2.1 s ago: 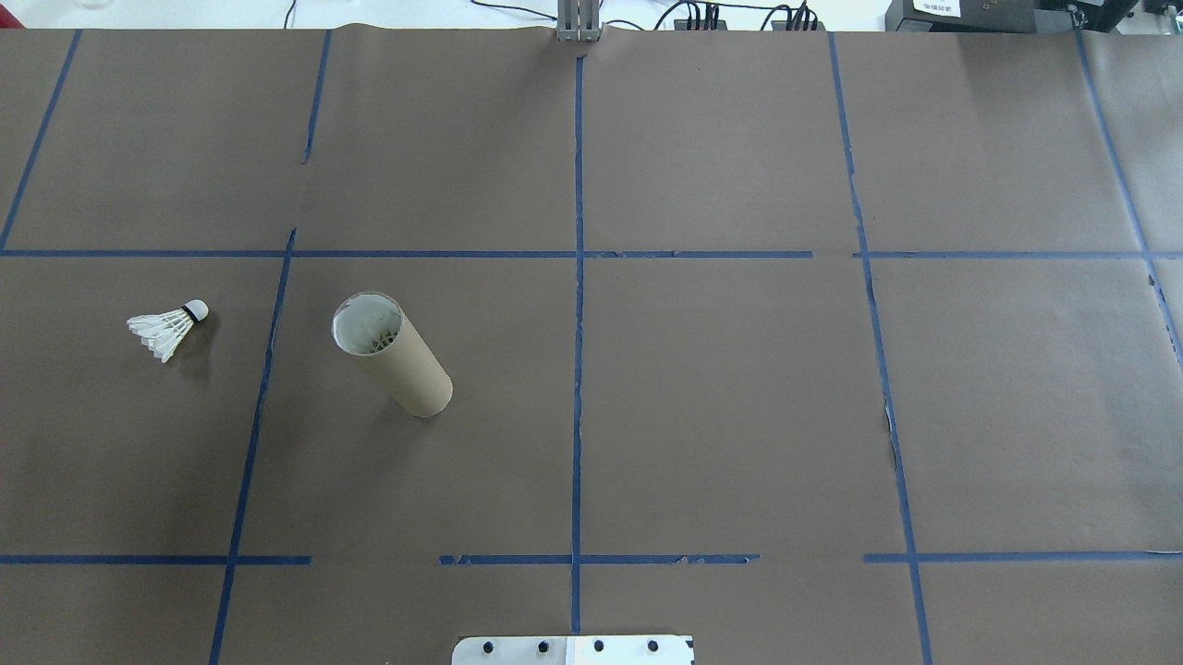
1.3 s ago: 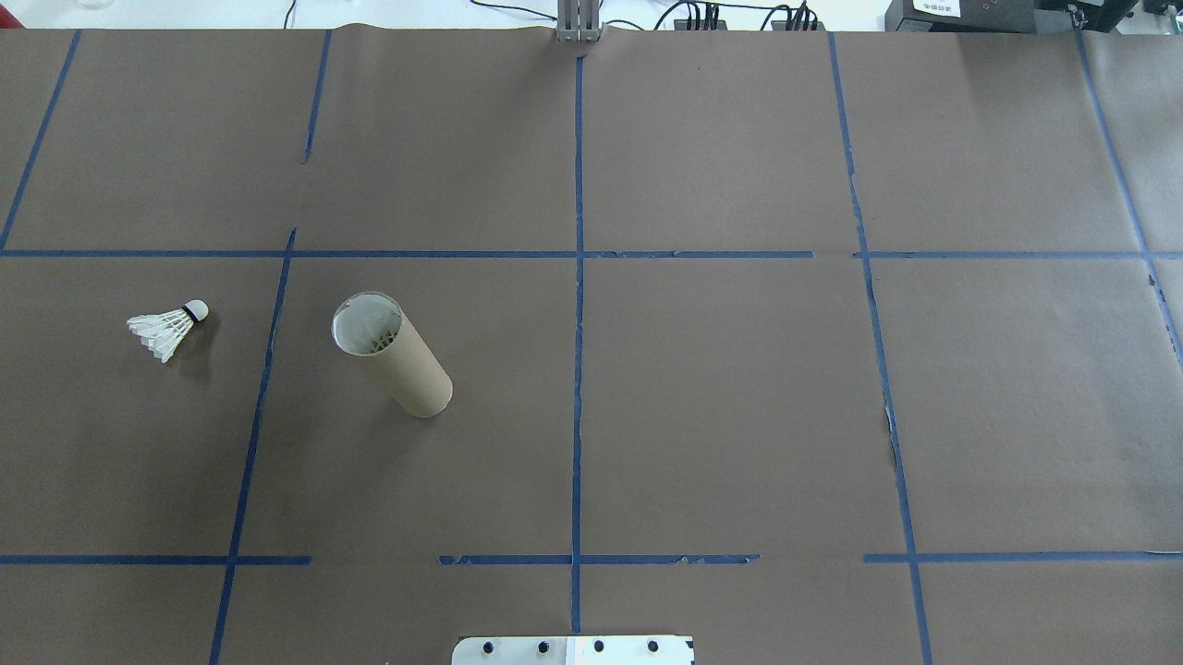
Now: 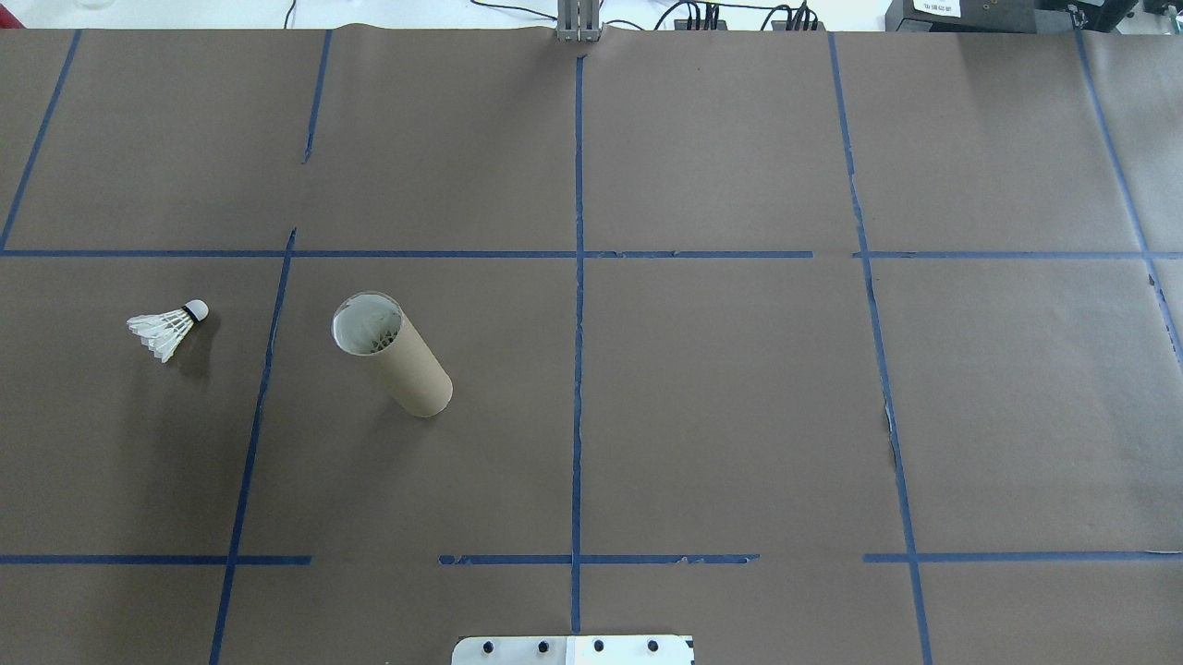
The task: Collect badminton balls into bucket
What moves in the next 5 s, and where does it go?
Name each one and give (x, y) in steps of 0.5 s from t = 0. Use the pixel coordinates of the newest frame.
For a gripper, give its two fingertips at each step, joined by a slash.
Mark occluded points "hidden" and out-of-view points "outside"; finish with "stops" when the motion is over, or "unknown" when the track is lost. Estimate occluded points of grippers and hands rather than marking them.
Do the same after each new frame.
white feather shuttlecock: (166, 329) (166, 329) (166, 329) (168, 329) (171, 329) (175, 336) (177, 344) (160, 295) (172, 248) (219, 259) (274, 291)
black two-finger gripper: outside outside (116, 272)/(86, 321) (153, 307)/(130, 344) (167, 325)/(154, 336) (174, 329)/(168, 336) (182, 331)/(176, 337) (177, 280)/(168, 284) (200, 234)/(189, 236) (254, 246)/(243, 248) (307, 281)/(297, 283)

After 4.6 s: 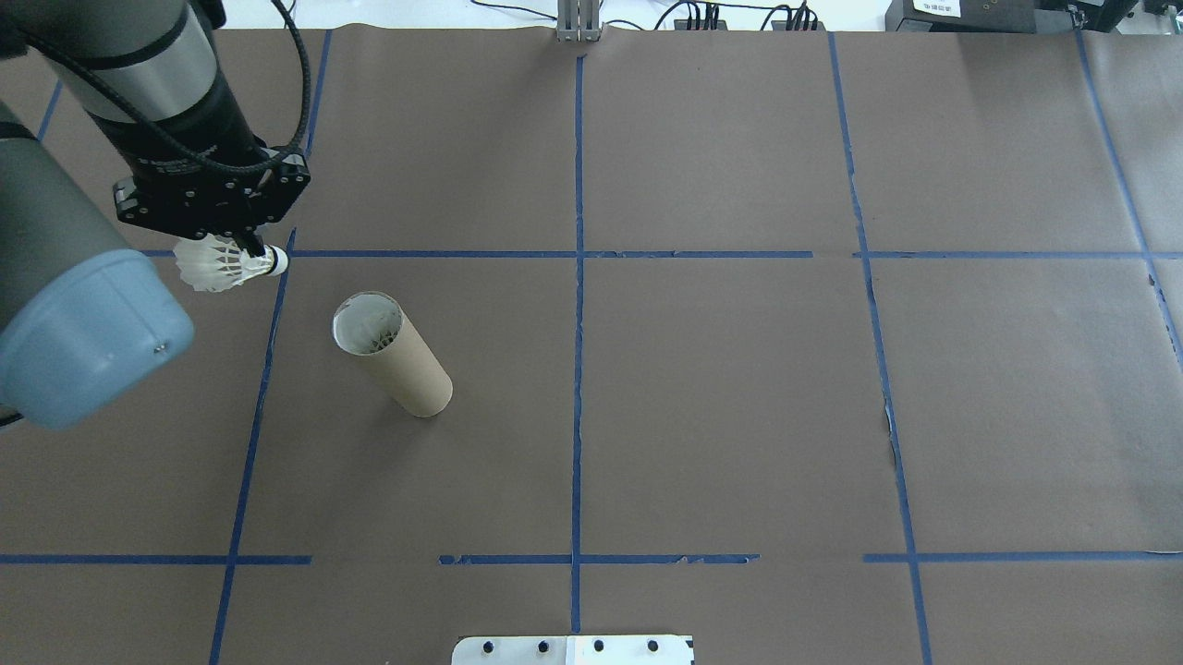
white feather shuttlecock: (227, 262) (281, 296) (320, 320) (338, 321) (366, 323) stops
black two-finger gripper: (263, 249)/(251, 251) (314, 286)/(304, 288) (352, 312)/(343, 314) (370, 305)/(324, 312) (383, 268)/(272, 280) (293, 182)/(186, 186) (15, 115)/(0, 118) outside outside outside outside

